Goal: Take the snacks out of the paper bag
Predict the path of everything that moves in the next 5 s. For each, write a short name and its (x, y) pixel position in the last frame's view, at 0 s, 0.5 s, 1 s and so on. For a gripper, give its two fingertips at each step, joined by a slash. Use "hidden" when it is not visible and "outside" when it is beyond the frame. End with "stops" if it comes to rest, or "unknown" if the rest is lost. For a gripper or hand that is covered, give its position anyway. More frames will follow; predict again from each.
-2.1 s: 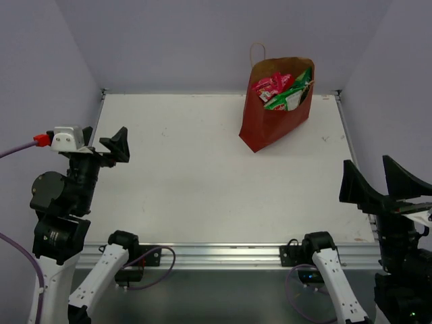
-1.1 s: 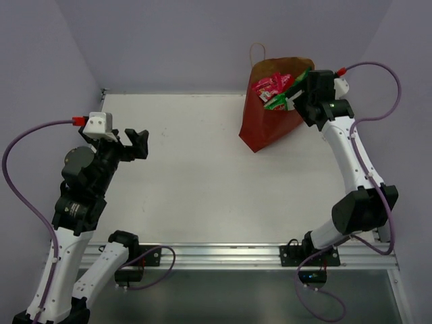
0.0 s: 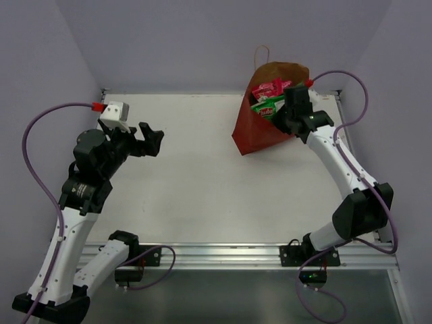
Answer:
red paper bag: (271, 108) (242, 136) (220, 158) (221, 159) (213, 159) (193, 158) (192, 161) (193, 164) (193, 163) (192, 164) (189, 165)
small pink snack packet: (265, 92) (234, 122) (209, 146) (209, 147) (203, 147) (188, 146) (184, 149) (181, 146) (183, 144) (208, 129) (241, 117)
small pink snack packet: (281, 87) (247, 113) (220, 134) (221, 135) (216, 135) (202, 135) hidden hidden hidden hidden (193, 141)
dark green snack bag: (295, 92) (263, 115) (238, 134) (242, 135) (236, 139) (218, 145) hidden (217, 145) hidden hidden (211, 148)
red fruit candy bag: hidden hidden hidden hidden hidden (204, 139) hidden hidden hidden hidden (195, 145)
green Chuba chips bag: (270, 108) (245, 139) (225, 164) (226, 166) (219, 170) (200, 178) (201, 180) (202, 182) (202, 181) (201, 181) (198, 182)
robot's left gripper: (137, 128)/(162, 132) (157, 133)/(179, 136) (187, 135)/(208, 137) (187, 131)/(203, 131) (193, 130)/(193, 130) (176, 121)/(176, 121) (173, 129)/(173, 129) (172, 131)/(172, 131) (172, 131)/(172, 131) (167, 130)/(167, 130) (162, 129)/(162, 129)
robot's right gripper: (273, 122)/(273, 122) (239, 157)/(239, 157) (230, 179)/(238, 179) (233, 177)/(250, 177) (240, 174)/(261, 171) (225, 153)/(247, 140) (184, 158)/(199, 143) (177, 162)/(192, 145) (182, 152)/(187, 147) (190, 146)/(193, 144) (256, 108)/(259, 107)

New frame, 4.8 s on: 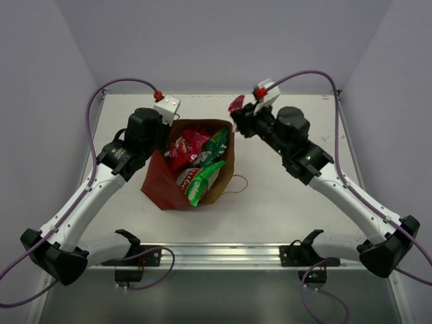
small pink snack packet: (237, 109) (251, 135) (253, 142) hidden (253, 142) (253, 142) (253, 142) (253, 142) (253, 142) (253, 142) hidden
small pink snack packet: (193, 141) (191, 141) (191, 141) (189, 140) (187, 140) (199, 136) (233, 126) (263, 133) (273, 150) (273, 161) (273, 161)
robot's right gripper: (231, 114)/(234, 112) (254, 134)/(258, 133) (233, 130)/(251, 124) (185, 145)/(199, 133) (177, 149)/(192, 139) (183, 145)/(183, 145) (214, 133)/(214, 133) (283, 126)/(284, 126) (275, 144)/(289, 152) (232, 142)/(251, 134) (188, 150)/(202, 131)

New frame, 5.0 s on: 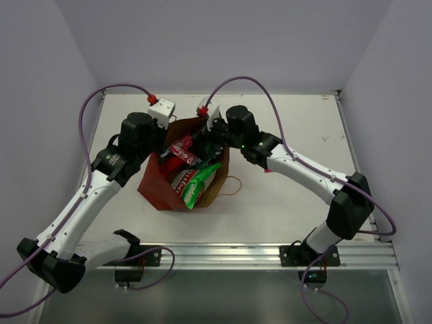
small pink snack packet: (185, 151) (190, 146) (209, 133) (247, 138) (299, 156) hidden (308, 156) (308, 156) (308, 156) (308, 156) hidden
dark green snack bag: (209, 149) (209, 150) (209, 150) (209, 150) (209, 150) (211, 153) (212, 156) (213, 158) (212, 158) (211, 155) (219, 128)
red fruit candy bag: (172, 165) (172, 165) (172, 165) (172, 166) (171, 167) (172, 169) (173, 169) (173, 170) (172, 171) stops
teal Fox's candy bag: (175, 146) (175, 146) (175, 146) (175, 146) (175, 146) (178, 148) (178, 149) (177, 151) (177, 151) (176, 155) (172, 156)
robot's right gripper: (189, 149)/(202, 131) (189, 148)/(195, 140) (198, 138)/(198, 137) (288, 126)/(288, 126) (296, 146)/(311, 155) (233, 134)/(251, 134) (193, 163)/(207, 149) (205, 151)/(228, 148) (207, 154)/(220, 156) (209, 145)/(209, 145) (232, 109)/(233, 109)

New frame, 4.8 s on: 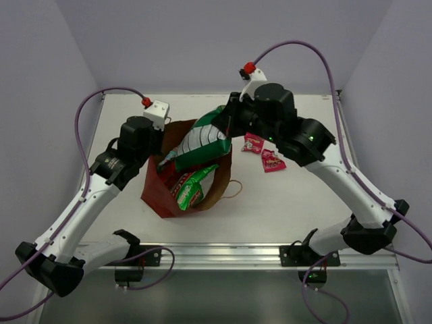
red paper bag: (188, 168) (187, 169) (186, 169) (187, 169) (188, 170) (185, 170) (186, 169) (184, 167) (179, 165) (177, 164) (176, 162)
dark green snack bag: (199, 140) (262, 103) (265, 113) (268, 125) hidden (271, 126) stops
red fruit candy bag: hidden (196, 153) (197, 153) (198, 153) (198, 154) (196, 155) (196, 154) (196, 146) (194, 131) (211, 115) (237, 126)
green Chuba chips bag: (194, 186) (195, 185) (196, 186) (196, 187) (196, 188) (195, 185) (196, 184) (189, 187) (188, 190) (194, 177) (194, 162)
red fruit candy bag: (170, 175) (172, 173) (172, 173) (172, 173) (172, 173) (171, 173) (170, 173) (169, 174) (167, 173) (163, 168) (159, 161)
teal Fox's candy bag: (171, 157) (173, 154) (173, 153) (173, 153) (173, 153) (171, 154) (170, 155) (170, 155) (168, 153) (165, 149) (162, 144)
robot's left gripper: (158, 136)/(158, 136) (156, 133)/(156, 133) (157, 134)/(157, 134) (159, 135)/(159, 135) (160, 136)/(160, 136) (162, 137)/(162, 137) (162, 139)/(162, 139) (159, 137)/(159, 137) (155, 135)/(155, 135) (150, 134)/(150, 134) (138, 128)/(138, 128)
robot's right gripper: (214, 119)/(214, 119) (290, 82)/(290, 82) (264, 95)/(266, 96) (286, 100)/(307, 109) (221, 125)/(244, 124) (184, 148)/(207, 151) (197, 148)/(198, 148) (197, 140)/(198, 140) (189, 120)/(189, 120) (202, 98)/(202, 98) (266, 107)/(266, 107)

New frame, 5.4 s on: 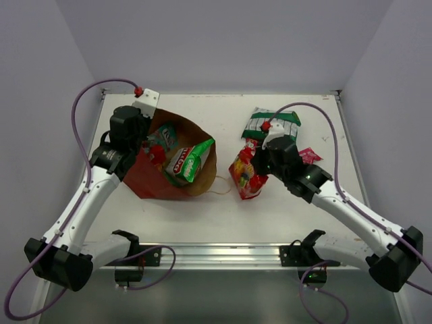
red paper bag: (169, 156) (176, 154) (175, 154) (174, 156) (172, 157) (171, 157) (171, 157) (173, 159) (175, 160) stops
red fruit candy bag: (248, 173) (244, 193) stops
green Chuba chips bag: (190, 161) (195, 163) (192, 164) (192, 164) (204, 157) (265, 114) (304, 92) (310, 113) (315, 129) stops
red fruit candy bag: (156, 156) (161, 153) (161, 153) (158, 157) (156, 160) (156, 162) (156, 162) (159, 164) (161, 166) stops
teal Fox's candy bag: (161, 139) (169, 134) (169, 135) (166, 138) (164, 141) (164, 143) (164, 143) (170, 145) (176, 147) stops
robot's left gripper: (139, 118)/(139, 118) (153, 118)/(153, 118) (152, 119)/(152, 119) (149, 120)/(149, 120) (139, 123)/(139, 123) (136, 123)/(136, 123) (140, 125)/(140, 125) (148, 127)/(148, 127) (157, 129)/(157, 129) stops
robot's right gripper: (251, 160)/(251, 160) (241, 139)/(265, 141) (195, 151)/(218, 156) (196, 161)/(201, 162) (202, 155)/(202, 155) (277, 109)/(278, 109) (310, 83)/(310, 83) (310, 107)/(322, 120) (268, 112)/(290, 122) (180, 153)/(200, 145) (172, 166)/(179, 142)

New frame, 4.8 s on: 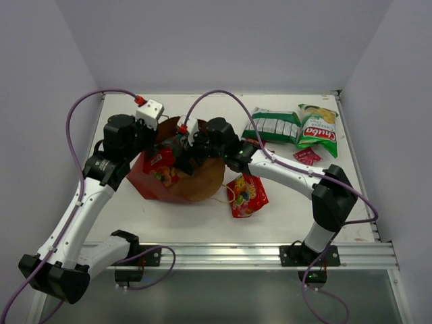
red paper bag: (176, 161) (178, 163) (178, 164) (178, 164) (175, 166) (170, 167) (161, 167) (164, 168) (166, 168) (168, 171) (172, 173)
red fruit candy bag: (161, 167) (162, 168) (163, 169) (164, 170) (173, 171) (196, 145) (244, 120) (232, 135) (227, 142) stops
teal Fox's candy bag: (173, 148) hidden hidden hidden (169, 163) (166, 172) (156, 163) (160, 164) (162, 165) (160, 169) (162, 173)
robot's left gripper: (158, 131)/(158, 131) (159, 132)/(159, 132) (157, 133)/(157, 133) (157, 133)/(157, 133) (152, 134)/(152, 134) (138, 132)/(138, 132) (130, 134)/(130, 134) (134, 136)/(134, 136) (143, 137)/(143, 137) (147, 139)/(147, 139) (152, 143)/(152, 143)
robot's right gripper: (174, 165)/(184, 144) (166, 167)/(170, 143) (161, 165)/(162, 148) (163, 160)/(163, 160) (174, 157)/(174, 156) (206, 125)/(206, 125) (248, 101)/(248, 101) (221, 131)/(238, 127) (175, 148)/(194, 129) (161, 180)/(177, 164) (164, 179)/(182, 165)

